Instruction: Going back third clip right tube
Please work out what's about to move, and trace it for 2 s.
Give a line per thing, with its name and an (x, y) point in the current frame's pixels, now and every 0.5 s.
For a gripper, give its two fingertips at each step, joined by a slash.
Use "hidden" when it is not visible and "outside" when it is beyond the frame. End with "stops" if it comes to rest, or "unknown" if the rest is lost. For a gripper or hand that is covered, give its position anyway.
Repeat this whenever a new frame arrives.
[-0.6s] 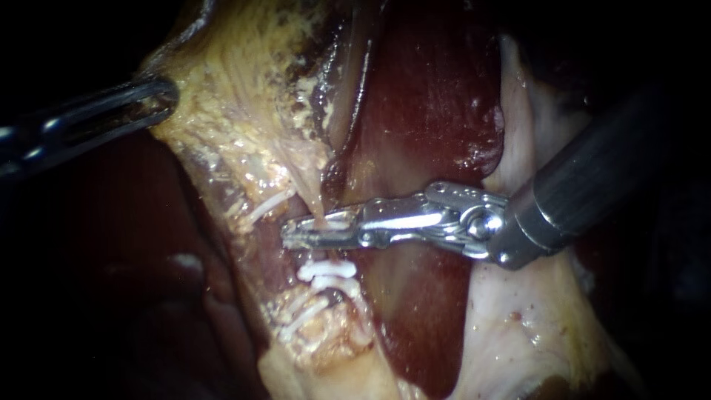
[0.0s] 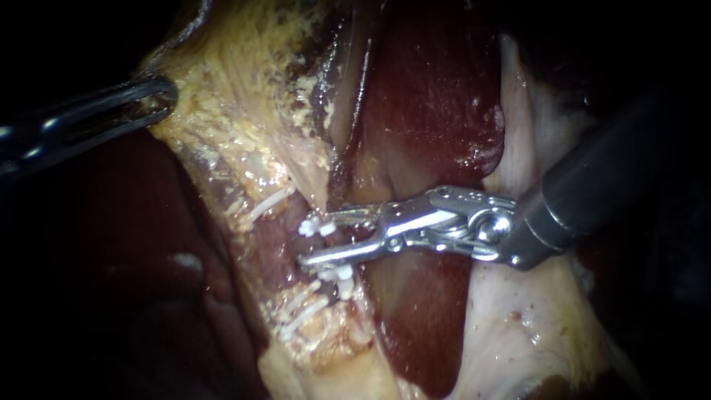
white surgical clip: (320, 227) (317, 226) (314, 226) (315, 226) (337, 226)
yellowish gallbladder tissue: (258, 98) (258, 98) (258, 98) (261, 100) (292, 106)
left gripper: (173, 87)/(174, 101) (173, 88)/(174, 102) (172, 89)/(173, 103) (177, 91)/(178, 106) (244, 104)/(245, 119)
right gripper: (310, 219)/(300, 263) (335, 216)/(331, 269) (359, 214)/(363, 275) (404, 191)/(411, 263) (419, 178)/(425, 254)

